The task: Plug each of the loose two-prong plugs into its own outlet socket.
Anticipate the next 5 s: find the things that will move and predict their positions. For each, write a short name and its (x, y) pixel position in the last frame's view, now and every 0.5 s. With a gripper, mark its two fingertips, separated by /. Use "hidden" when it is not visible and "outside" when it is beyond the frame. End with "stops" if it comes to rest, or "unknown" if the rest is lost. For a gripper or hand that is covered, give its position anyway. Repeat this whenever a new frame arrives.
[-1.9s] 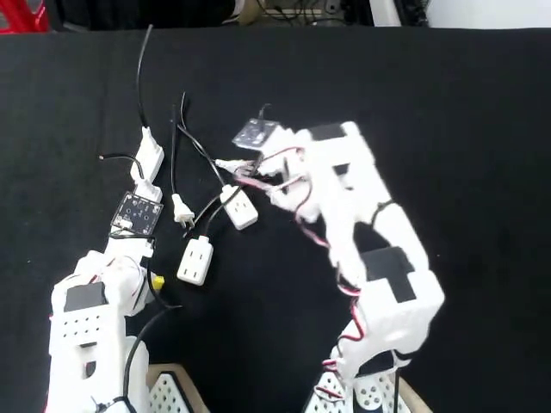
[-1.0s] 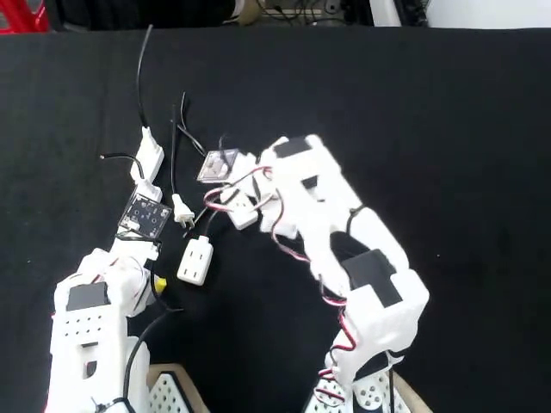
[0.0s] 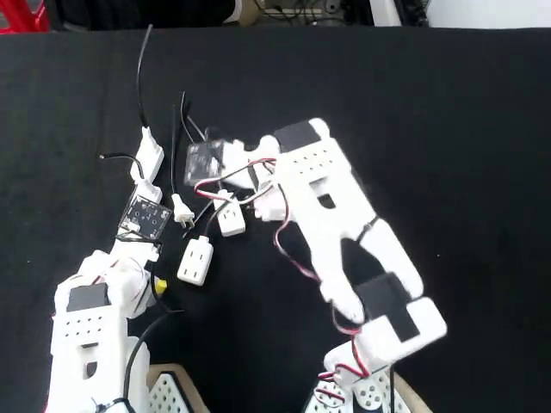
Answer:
white two-prong plug with black cord: hidden (252, 254) (251, 260) (251, 261) (249, 263) (248, 266) (259, 259) (277, 228) (290, 201) (280, 239) (266, 282)
right gripper: (263, 213)/(267, 200) (258, 254)/(257, 240) (269, 243)/(275, 222) (251, 244)/(280, 239) (249, 249)/(276, 251) (247, 253)/(266, 258) (257, 246)/(270, 250) (274, 215)/(287, 217) (285, 189)/(298, 189) (273, 229)/(286, 225) (256, 272)/(269, 266)

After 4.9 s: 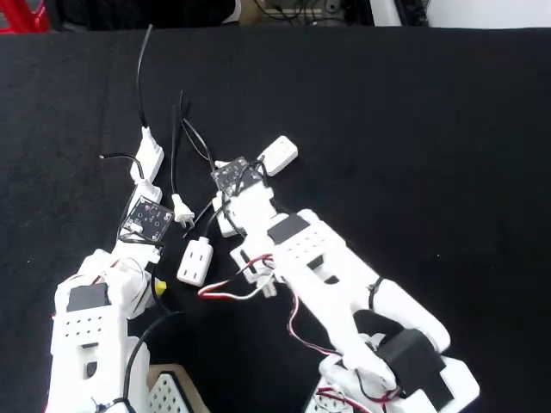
white two-prong plug with black cord: (266, 283) (267, 279) (268, 276) (270, 276) (271, 276) (271, 276) (272, 277) (269, 270) (255, 233) (267, 245) (266, 250)
right gripper: (256, 273)/(269, 267) (257, 268)/(270, 263) (257, 266)/(272, 258) (256, 264)/(274, 253) (253, 262)/(276, 247) (255, 265)/(277, 251) (259, 271)/(276, 260) (257, 263)/(269, 255) (243, 228)/(254, 220) (255, 240)/(266, 231) (254, 244)/(265, 235)

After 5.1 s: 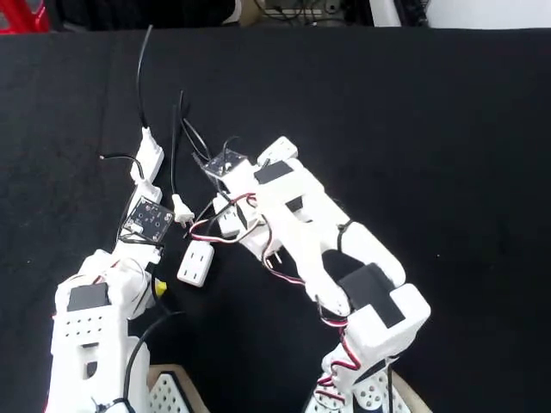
white two-prong plug with black cord: (266, 250) (266, 249) (264, 255) (261, 266) (259, 274) hidden hidden hidden (221, 227) (210, 226) (201, 230)
left gripper: (165, 286)/(133, 273) (165, 286)/(133, 273) (165, 286)/(133, 273) (165, 286)/(133, 273) (167, 281)/(134, 269) (175, 259)/(141, 250) (198, 233)/(165, 220) (205, 251)/(174, 219) (199, 240)/(169, 231) (205, 252)/(180, 239) (193, 239)/(171, 233)
right gripper: (254, 244)/(264, 236) (254, 244)/(264, 235) (252, 250)/(262, 242) (249, 262)/(259, 253) (240, 269)/(249, 260) (209, 260)/(218, 251) (203, 265)/(211, 255) (204, 254)/(213, 245) (213, 233)/(223, 224) (197, 231)/(206, 220) (192, 234)/(202, 223)

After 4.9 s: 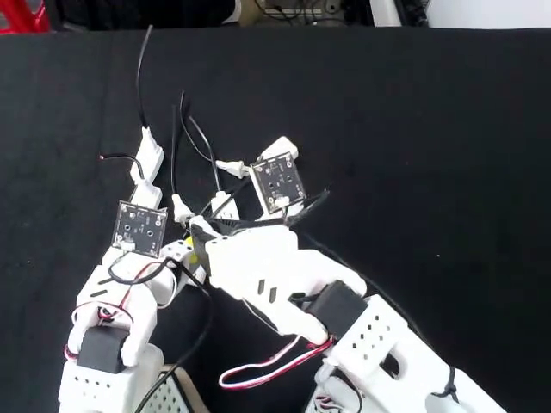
white outlet socket with black cord: (226, 214) (226, 214) hidden (226, 214) (226, 214) (226, 214) (226, 214) (226, 214) (230, 214) (246, 215) (246, 215)
left gripper: (193, 238)/(171, 233) (194, 240)/(172, 234) (153, 254)/(129, 250) (132, 269)/(110, 266) (122, 272)/(101, 272) (118, 270)/(97, 272) stops
right gripper: (192, 233)/(201, 223) (193, 235)/(202, 226) (199, 250)/(208, 241) (195, 268)/(201, 257) (192, 273)/(196, 261) (191, 270)/(196, 258) (191, 268)/(196, 256) (192, 269)/(197, 257) (199, 272)/(204, 260) (242, 271)/(247, 260) (294, 240)/(301, 229)

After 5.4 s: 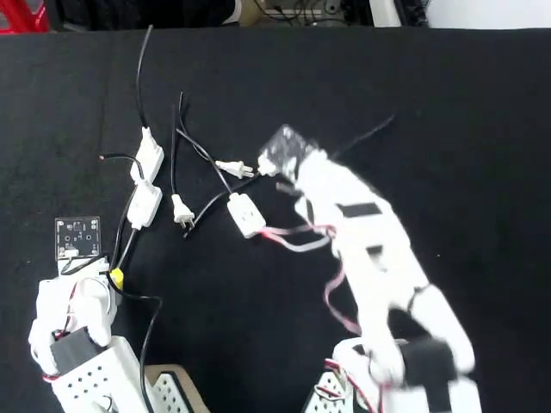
white outlet socket with black cord: (246, 215) (246, 215) (246, 215) (246, 215) (246, 215) (246, 215) (245, 217) (236, 227) (175, 232) (102, 234) (116, 257)
left gripper: (119, 269)/(98, 271) (132, 252)/(101, 254) (145, 234)/(103, 237) (190, 220)/(142, 220) (237, 194)/(195, 200) (256, 190)/(218, 202) (261, 197)/(228, 209) (249, 212)/(223, 219) (185, 216)/(161, 227) (108, 217)/(86, 234) (121, 239)/(100, 256)
right gripper: (290, 190)/(300, 181) (294, 183)/(309, 171) (297, 176)/(318, 161) (334, 202)/(360, 184) (365, 228)/(394, 217) (371, 232)/(400, 224) stops

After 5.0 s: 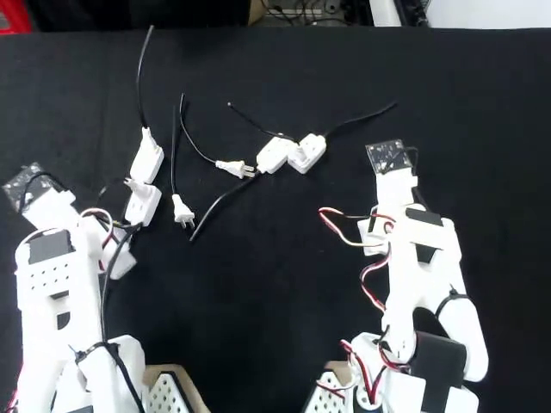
white outlet socket with black cord: (116, 257) (164, 248) (123, 265) (123, 267) (125, 273) (147, 271) (196, 256) (215, 250) (215, 251) (216, 250) (217, 246)
left gripper: (121, 239)/(100, 256) (195, 225)/(157, 245) (157, 256)/(125, 244) (125, 289)/(113, 254) (142, 294)/(123, 259) (157, 289)/(141, 257) (205, 273)/(186, 244) (227, 267)/(206, 237) (224, 258)/(207, 236) (223, 249)/(208, 234) (226, 244)/(212, 230)

